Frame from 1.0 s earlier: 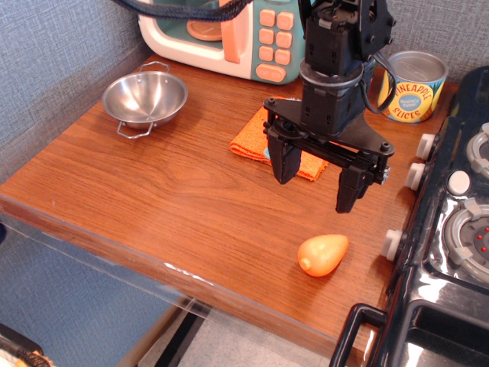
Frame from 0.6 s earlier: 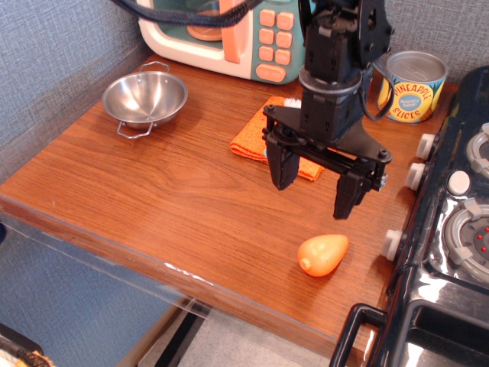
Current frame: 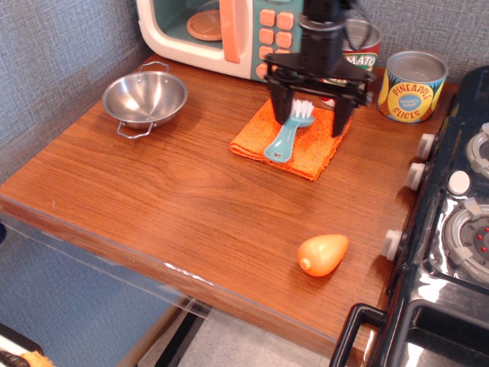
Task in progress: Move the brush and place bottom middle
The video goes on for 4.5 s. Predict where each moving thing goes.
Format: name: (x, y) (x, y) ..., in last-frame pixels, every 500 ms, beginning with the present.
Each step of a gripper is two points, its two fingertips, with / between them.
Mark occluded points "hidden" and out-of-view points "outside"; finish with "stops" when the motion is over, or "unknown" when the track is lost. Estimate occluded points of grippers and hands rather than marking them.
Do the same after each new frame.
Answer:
teal brush with white bristles: (290, 131) (287, 130) (288, 129) (287, 130) (287, 131) (275, 126) (239, 181) (229, 208) (232, 226) (232, 226)
black robot gripper: (282, 122)/(336, 135) (261, 120)/(311, 132) (257, 122)/(305, 134) (261, 124)/(303, 134) (266, 126)/(303, 135) (253, 118)/(294, 128) (220, 167)/(263, 183) (208, 194)/(249, 214) (200, 206)/(248, 231) (208, 182)/(259, 212)

